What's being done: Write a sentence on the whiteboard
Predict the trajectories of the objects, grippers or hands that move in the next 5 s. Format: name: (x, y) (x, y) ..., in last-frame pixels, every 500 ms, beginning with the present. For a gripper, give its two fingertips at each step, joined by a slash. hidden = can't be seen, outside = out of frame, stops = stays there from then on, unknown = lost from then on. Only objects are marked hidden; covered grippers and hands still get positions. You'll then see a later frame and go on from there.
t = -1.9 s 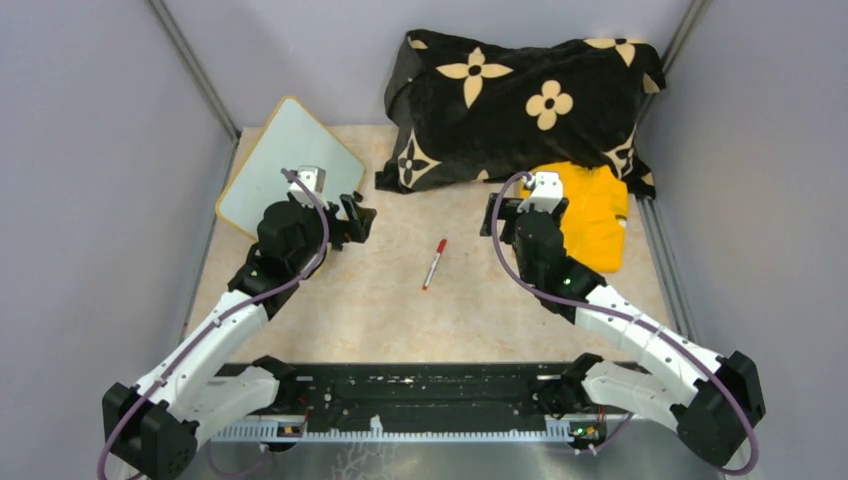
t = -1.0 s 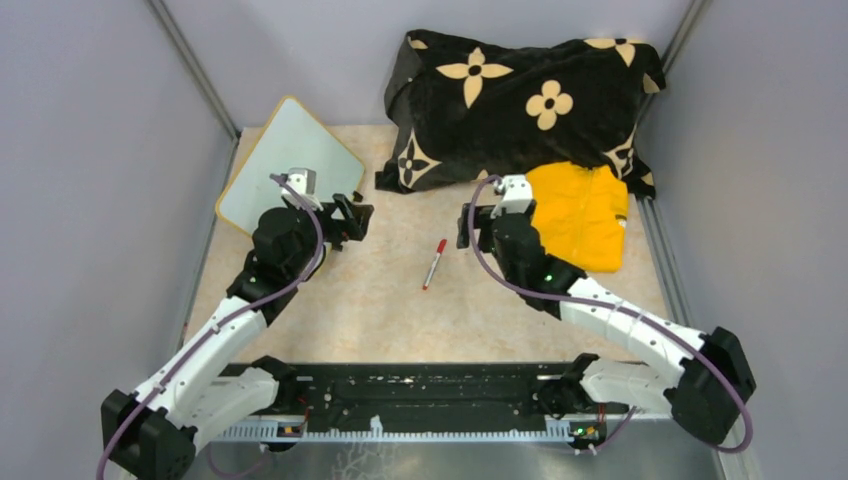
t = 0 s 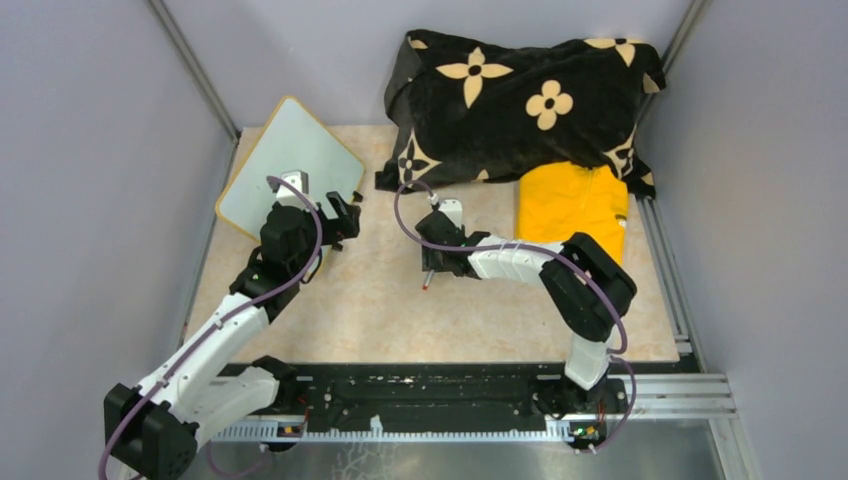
white marker pen: (435, 264) (435, 264) (461, 254) (481, 249) (482, 252) (480, 252) hidden (480, 252) hidden hidden hidden
robot's left gripper: (322, 213)/(357, 207) (322, 213)/(357, 207) (322, 212)/(357, 206) (322, 212)/(357, 206) (322, 212)/(357, 206) (319, 210)/(354, 204) (286, 199)/(322, 189) (282, 205)/(320, 197) stops
robot's right gripper: (427, 262)/(446, 260) (431, 264)/(441, 263) (457, 259)/(458, 258) (481, 247)/(483, 247) (476, 249)/(488, 249) (437, 232)/(476, 224) (385, 219)/(420, 204) (349, 251)/(366, 233) (331, 256)/(344, 238) stops

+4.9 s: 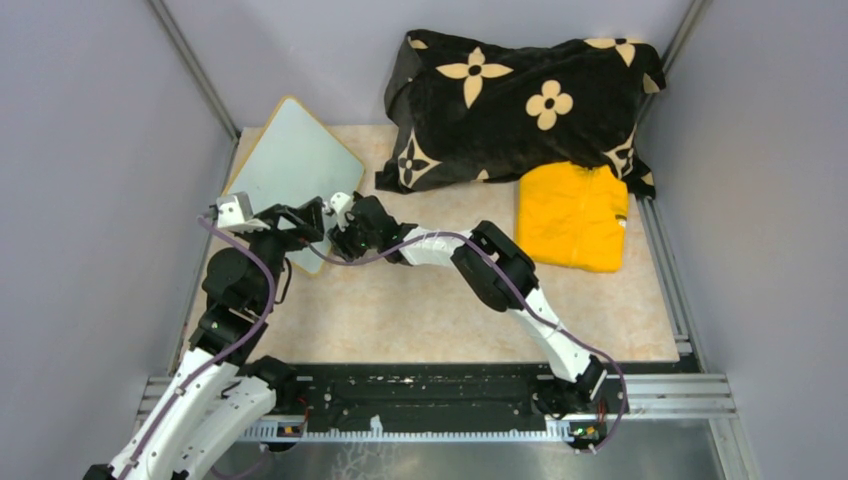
yellow-framed whiteboard: (295, 186) (295, 186) (310, 191) (330, 197) (360, 202) (383, 206) (391, 209) stops
robot's left gripper: (281, 204)/(319, 197) (282, 204)/(319, 197) (282, 204)/(319, 197) (283, 204)/(320, 197) (286, 204)/(323, 198) (287, 204)/(324, 198) (284, 204)/(321, 198) (284, 204)/(321, 198) (306, 205)/(342, 204) (320, 207)/(355, 208) (318, 206)/(354, 208)
robot's right gripper: (332, 255)/(342, 242) (333, 254)/(337, 249) (343, 263)/(346, 259) (353, 271)/(356, 267) (372, 278)/(377, 276) (379, 283)/(384, 283) (375, 288)/(384, 287) (379, 301)/(405, 296) (432, 302)/(459, 294) (438, 275)/(460, 269) (434, 272)/(457, 267)

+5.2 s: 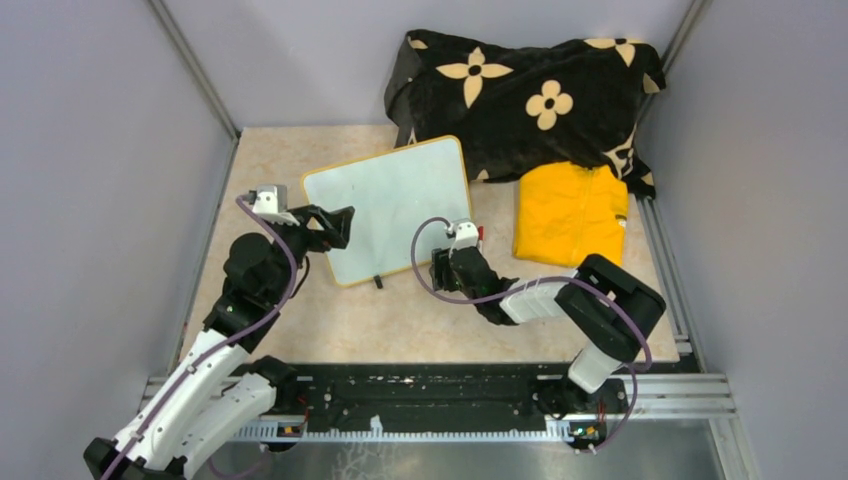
white marker pen: (480, 252) (480, 252) (480, 252) (480, 252) (480, 252) (480, 252) (480, 252) hidden (480, 252) (481, 253) (492, 264)
robot's right gripper: (431, 269)/(451, 264) (433, 266)/(447, 262) (438, 264)/(442, 263) (437, 267)/(441, 266) (435, 272)/(440, 272) (436, 272)/(441, 271) (430, 275)/(445, 273) (467, 258)/(484, 258) (475, 274)/(488, 275) (479, 267)/(485, 268) (495, 281)/(498, 281)

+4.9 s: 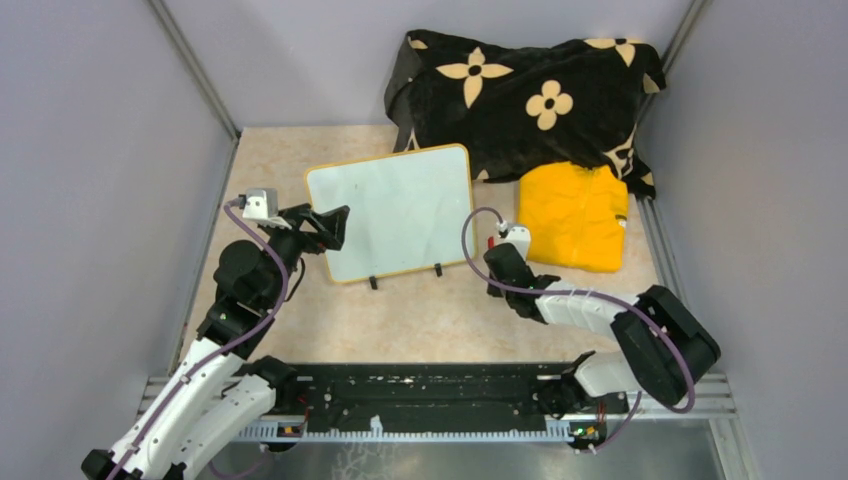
white marker pen: (492, 263) (498, 274) (504, 284) (504, 284) (504, 284) (504, 284) (505, 284) (506, 276) (494, 256) (461, 250) (433, 244)
red marker cap: (490, 243) hidden hidden hidden hidden hidden hidden hidden (491, 230) (457, 224) (427, 219)
robot's left gripper: (310, 204)/(346, 206) (310, 204)/(346, 206) (310, 204)/(345, 206) (310, 204)/(345, 206) (308, 204)/(343, 206) (306, 204)/(342, 206) (306, 204)/(342, 206) (310, 204)/(345, 206) (335, 212)/(366, 214) (385, 204)/(402, 225) (370, 211)/(388, 214)
robot's right gripper: (493, 279)/(496, 279) (502, 296)/(505, 296) (498, 287)/(515, 289) (496, 278)/(511, 279) (496, 276)/(508, 276) (498, 280)/(509, 280) (504, 279)/(508, 279) (507, 274)/(509, 274) (495, 247)/(497, 247) (455, 235)/(456, 234) (431, 240)/(432, 239)

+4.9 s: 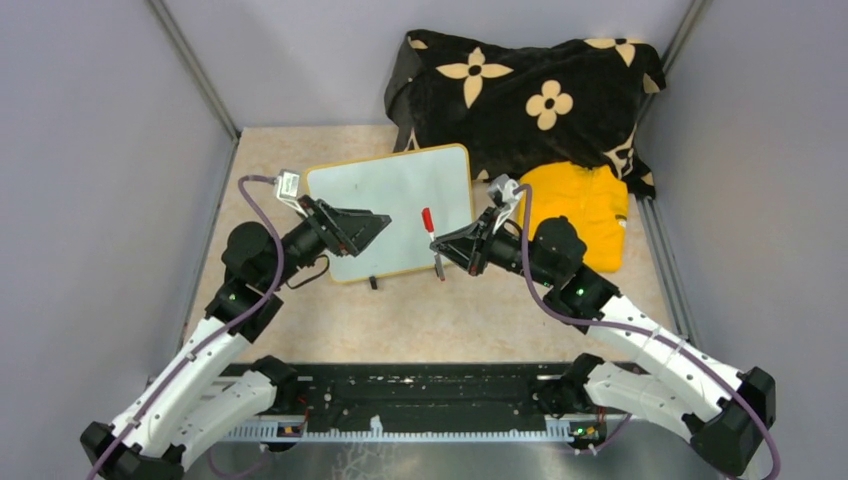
white marker pen: (433, 244) (430, 245) (425, 251) (421, 256) (418, 259) (414, 262) (409, 263) (417, 271) (444, 270) (488, 253) (507, 253)
red marker cap: (428, 219) (423, 221) (415, 228) (411, 232) (411, 235) (407, 238) (399, 238) (390, 228) (387, 228) (402, 251) (429, 274)
robot's left gripper: (372, 212)/(388, 216) (386, 219)/(401, 235) (408, 224)/(416, 244) (416, 228)/(417, 241) (419, 233)/(419, 239) (417, 237)/(417, 237) (407, 234)/(407, 234) (402, 232)/(402, 232) (386, 211)/(386, 211) (407, 269)/(407, 269) (448, 300)/(448, 300)
robot's right gripper: (432, 242)/(433, 241) (428, 241)/(429, 239) (420, 251)/(421, 250) (418, 253)/(419, 252) (415, 256)/(416, 255) (407, 259)/(415, 247) (398, 259)/(399, 255) (405, 259)/(405, 257) (424, 265)/(425, 264) (488, 242)/(490, 241) (512, 240)/(514, 239)

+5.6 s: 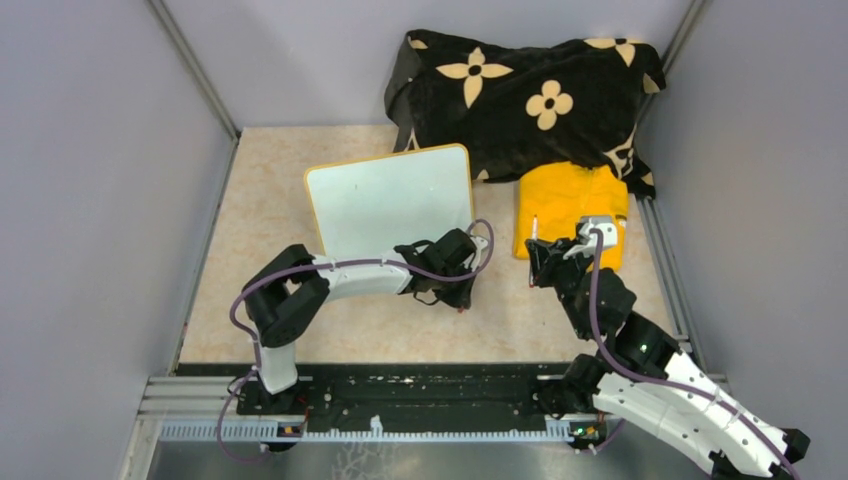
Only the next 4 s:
white marker pen: (533, 252) (533, 252) (532, 252) (517, 249) (479, 242) (446, 253) (437, 255) (430, 261) (427, 263)
robot's left gripper: (467, 304)/(468, 305) (462, 304)/(468, 307) (461, 302)/(469, 307) (456, 268)/(473, 277) (382, 211)/(416, 220) (388, 196)/(419, 213) (405, 216)/(413, 233) (414, 230)/(413, 244) (414, 237)/(413, 242)
robot's right gripper: (530, 239)/(532, 239) (529, 240)/(532, 239) (529, 240)/(531, 240) (522, 236)/(525, 236) (473, 230)/(475, 229) (435, 244)/(437, 243) (426, 249)/(428, 247) (415, 254)/(416, 252) (414, 256)/(415, 254)

